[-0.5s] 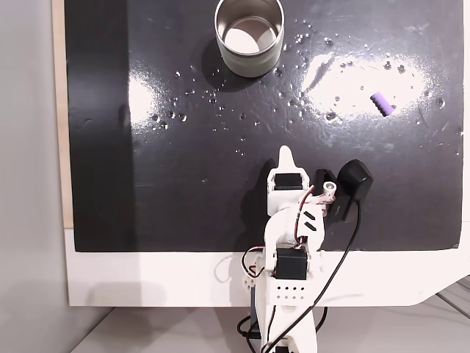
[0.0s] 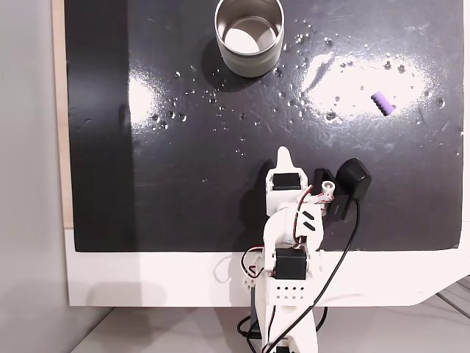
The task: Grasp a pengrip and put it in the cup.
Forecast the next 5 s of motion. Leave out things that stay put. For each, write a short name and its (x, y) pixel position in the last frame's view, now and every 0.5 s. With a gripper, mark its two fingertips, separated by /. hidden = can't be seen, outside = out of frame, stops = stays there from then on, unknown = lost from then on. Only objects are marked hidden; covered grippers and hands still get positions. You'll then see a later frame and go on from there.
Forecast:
purple pengrip: (382, 104) hidden hidden hidden (382, 104) (382, 104) (382, 104) (383, 103) (390, 95) hidden hidden
gripper: (286, 154)/(286, 154) (306, 142)/(306, 142) (362, 107)/(362, 107) (379, 99)/(379, 99) (389, 108)/(394, 91) (387, 115)/(394, 89) (381, 117)/(387, 93) (378, 120)/(382, 103) (390, 105)/(391, 104) (328, 45)/(328, 44) (248, 35)/(248, 34)

